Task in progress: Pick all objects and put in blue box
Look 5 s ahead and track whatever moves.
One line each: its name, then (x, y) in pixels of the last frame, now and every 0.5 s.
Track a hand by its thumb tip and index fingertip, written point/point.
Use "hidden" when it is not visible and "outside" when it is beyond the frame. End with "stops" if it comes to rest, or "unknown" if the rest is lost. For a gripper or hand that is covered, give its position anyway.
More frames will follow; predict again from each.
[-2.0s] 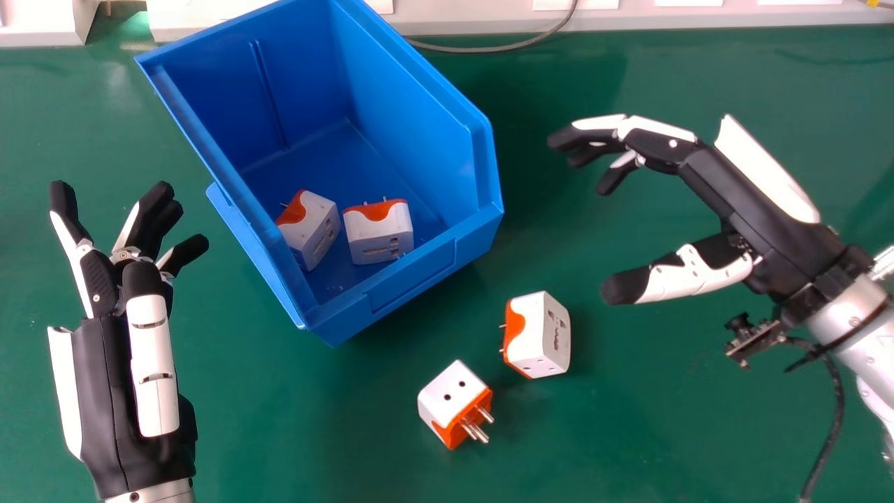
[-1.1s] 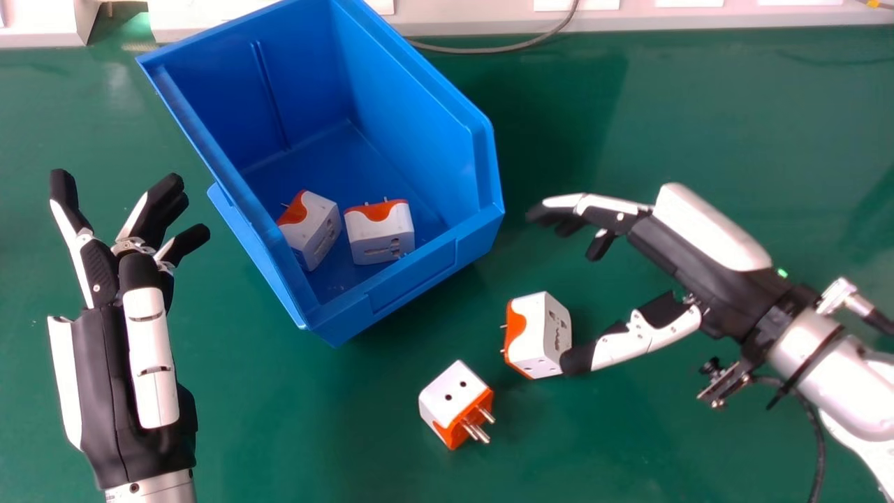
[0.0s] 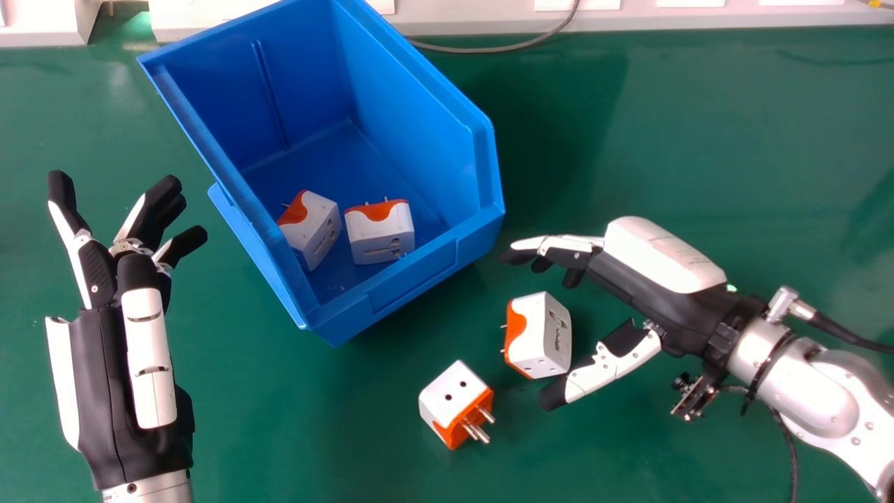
white and orange plug adapter: (536, 335) (536, 336) (535, 336) (534, 337) (532, 335) (531, 334) (532, 332) (532, 331) (535, 331) (513, 280) (487, 221)
right robot hand: (543, 400)/(504, 256) (540, 411)/(498, 270) (536, 413)/(488, 262) (532, 415)/(479, 254) (525, 408)/(471, 254) (521, 407)/(457, 268) (523, 397)/(455, 267) (528, 393)/(466, 282) (534, 389)/(490, 309) (509, 343)/(470, 258) (479, 291)/(443, 194)

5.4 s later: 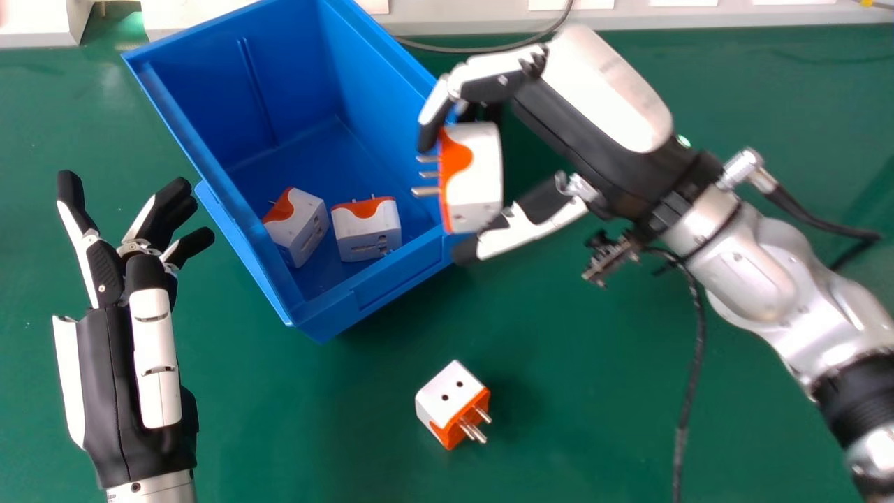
white and orange plug adapter: (468, 177) (390, 104) (350, 82) (320, 72) (321, 92) (329, 119) (338, 147) (348, 152) (358, 152) stops
white and orange plug adapter: (367, 228) (367, 228) (367, 228) (367, 228) (367, 228) (367, 228) (367, 228) (375, 224) (386, 220) stops
left robot hand: (143, 258)/(68, 177) (150, 253)/(79, 173) (154, 248)/(82, 168) (158, 243)/(84, 163) (160, 242)/(83, 162) (160, 242)/(83, 161) (161, 242)/(83, 161) (162, 243)/(83, 162) (164, 244)/(85, 163) (165, 247)/(86, 165) (166, 251)/(87, 170)
right robot hand: (457, 253)/(423, 147) (381, 184)/(344, 68) (341, 159)/(305, 46) (311, 144)/(275, 38) (313, 159)/(277, 59) (324, 181)/(286, 87) (335, 204)/(296, 116) (335, 198)/(304, 77) (332, 185)/(311, 22) (417, 225)/(378, 1) (501, 301)/(450, 61)

